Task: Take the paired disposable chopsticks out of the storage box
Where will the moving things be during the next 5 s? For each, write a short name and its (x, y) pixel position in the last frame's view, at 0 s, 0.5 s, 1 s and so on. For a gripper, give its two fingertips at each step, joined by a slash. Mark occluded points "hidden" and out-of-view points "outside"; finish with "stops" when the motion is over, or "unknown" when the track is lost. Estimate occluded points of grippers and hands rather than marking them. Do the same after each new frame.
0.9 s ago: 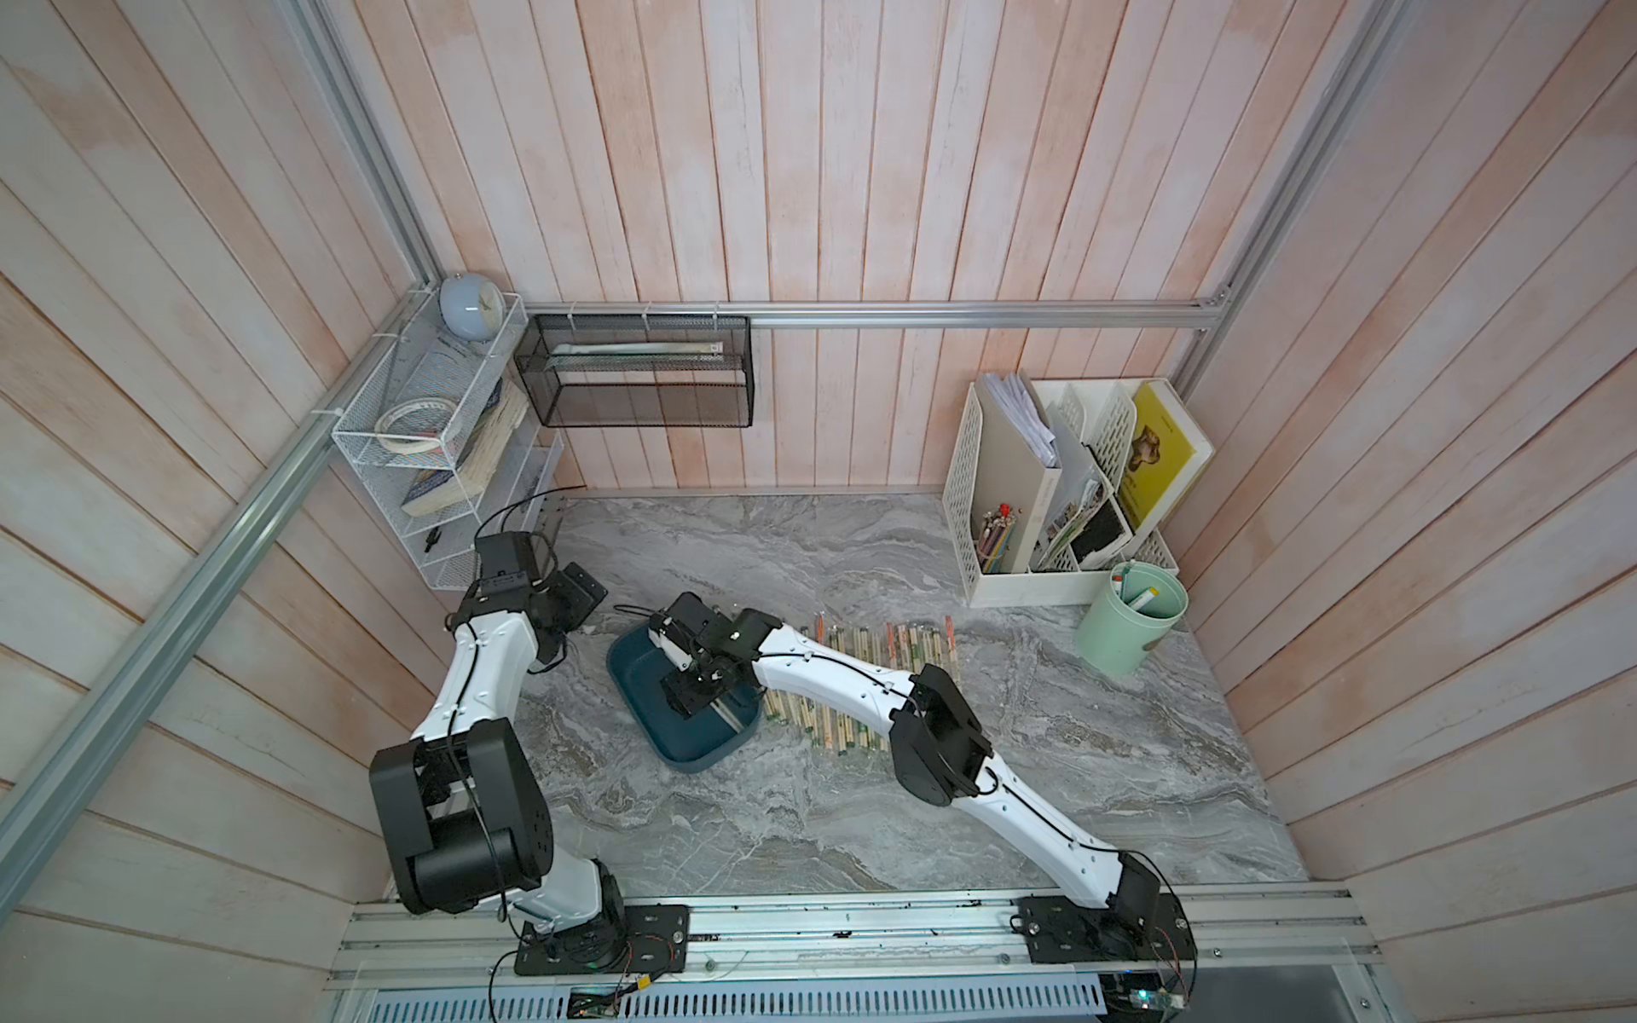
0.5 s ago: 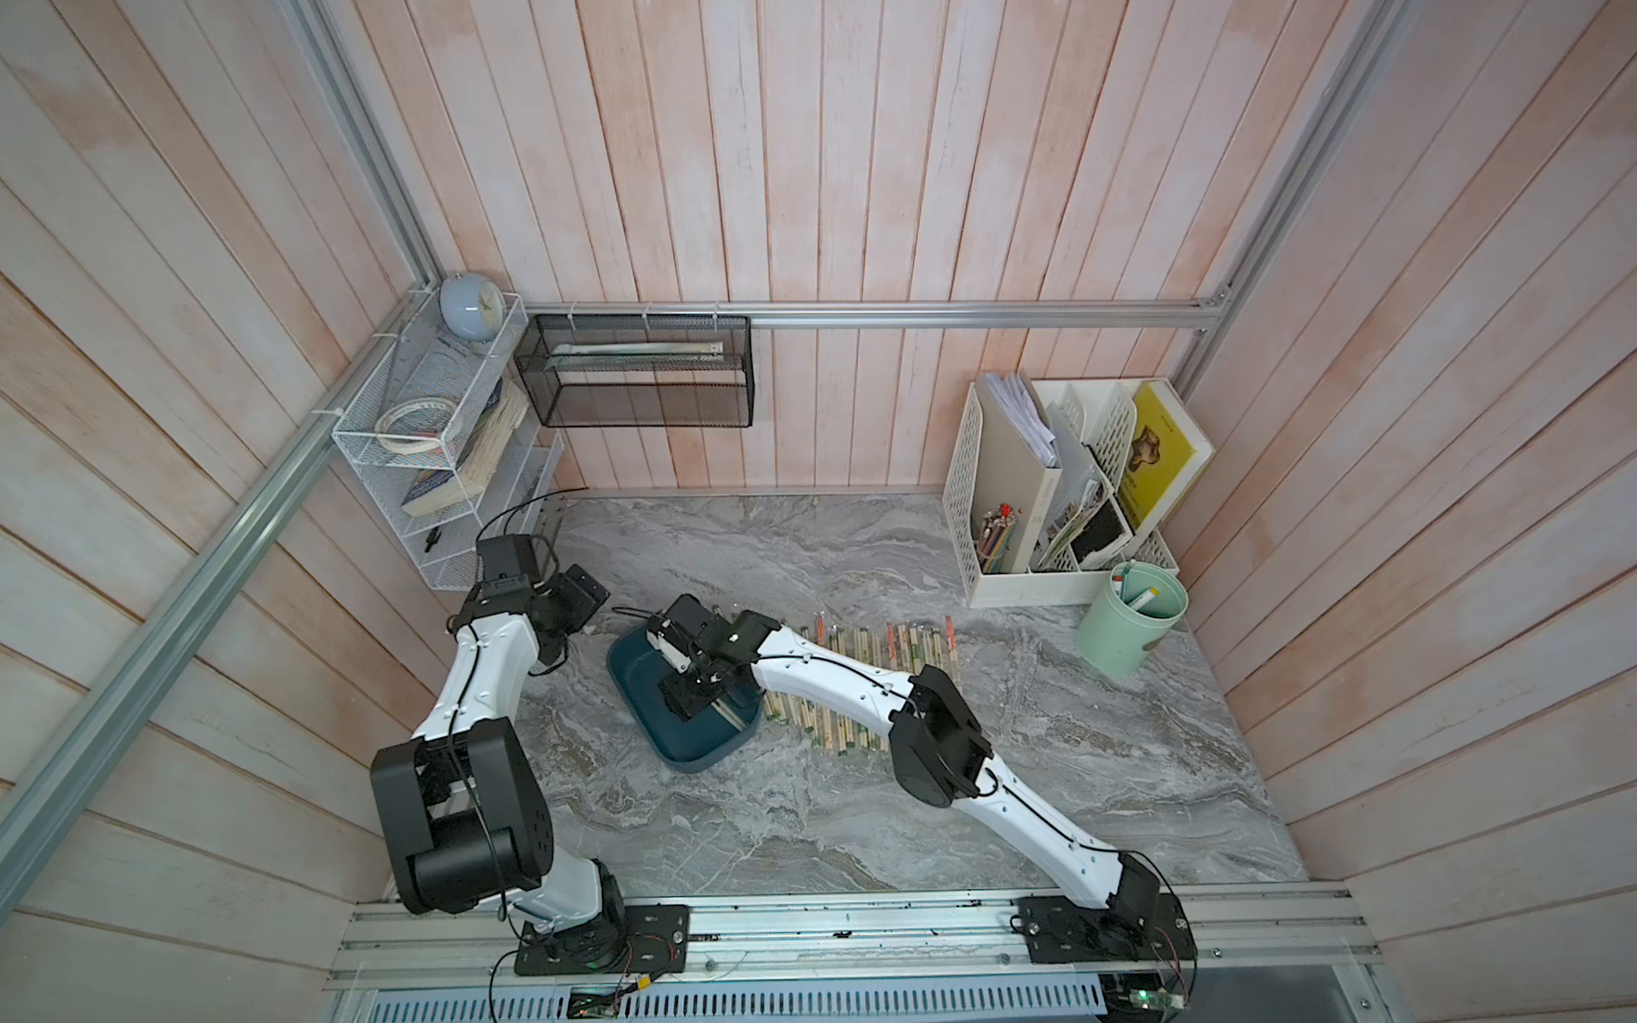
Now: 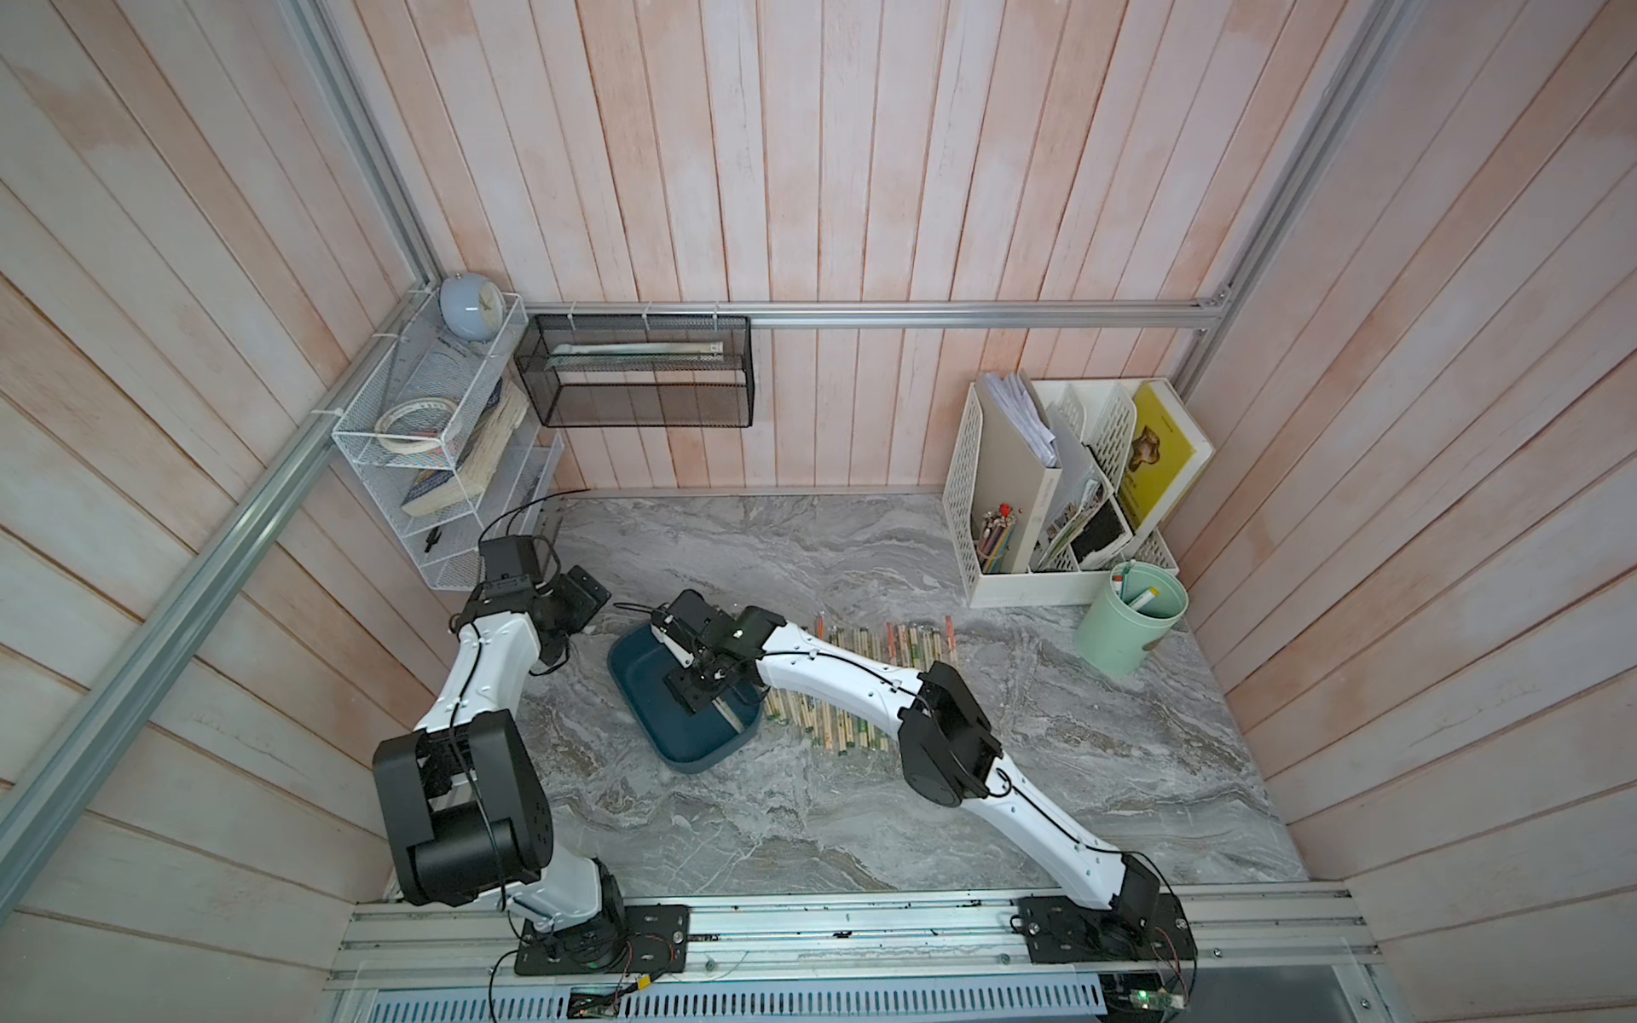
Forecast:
wrapped pair of disposable chopsticks: (698, 685) (701, 685) (704, 684) (706, 683) (706, 683) (702, 688) (700, 692) (716, 665) (818, 638) (959, 684) (990, 627)
robot's right gripper: (674, 699)/(702, 677) (679, 707)/(705, 687) (690, 699)/(690, 698) (685, 701)/(696, 693) (676, 688)/(698, 671) (686, 688)/(690, 685) (686, 690)/(687, 689) (681, 657)/(682, 656) (822, 608)/(823, 608) (947, 670)/(949, 670) (923, 616)/(980, 620)

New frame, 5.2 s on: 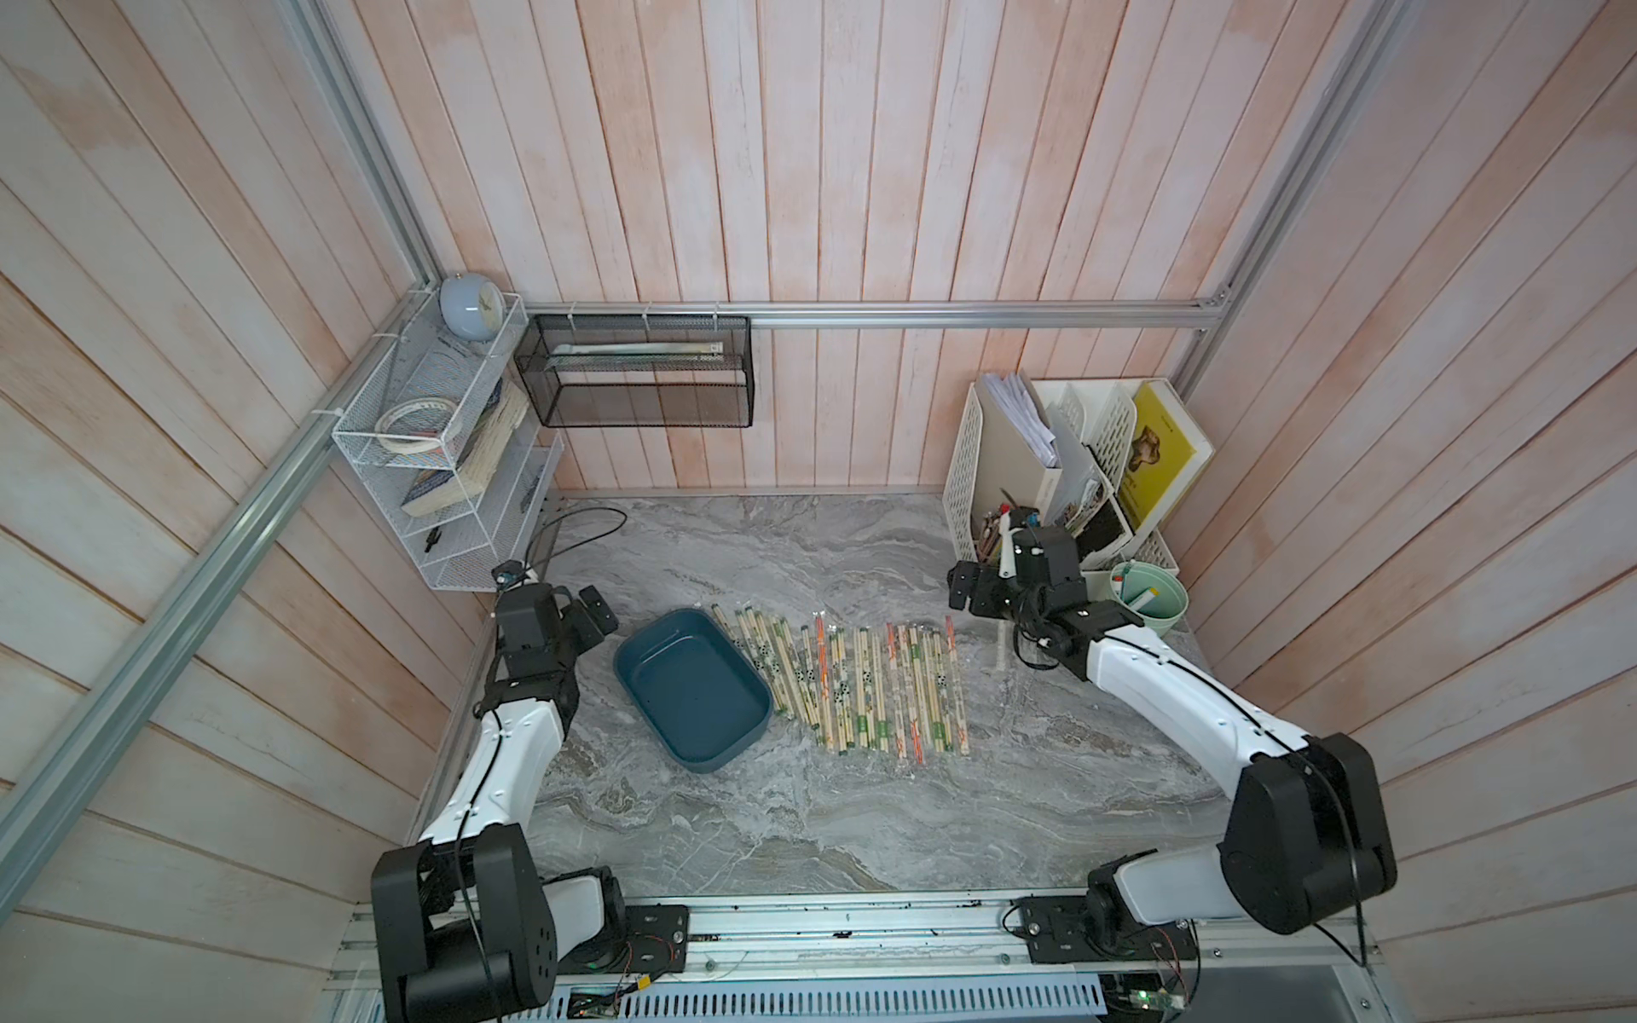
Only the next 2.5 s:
wrapped pair of disposable chopsticks: (1003, 604) (1004, 637) (955, 670) (962, 703) stops
robot's left gripper: (538, 628)/(595, 595) (536, 615)/(597, 587) (537, 617)/(598, 590) (541, 618)/(603, 591) (575, 629)/(636, 613) (595, 637)/(657, 628)
robot's right gripper: (951, 575)/(1009, 583) (939, 628)/(984, 642) (904, 640)/(946, 643) (908, 628)/(959, 627) (1018, 593)/(1080, 601) (1043, 642)/(1105, 651)

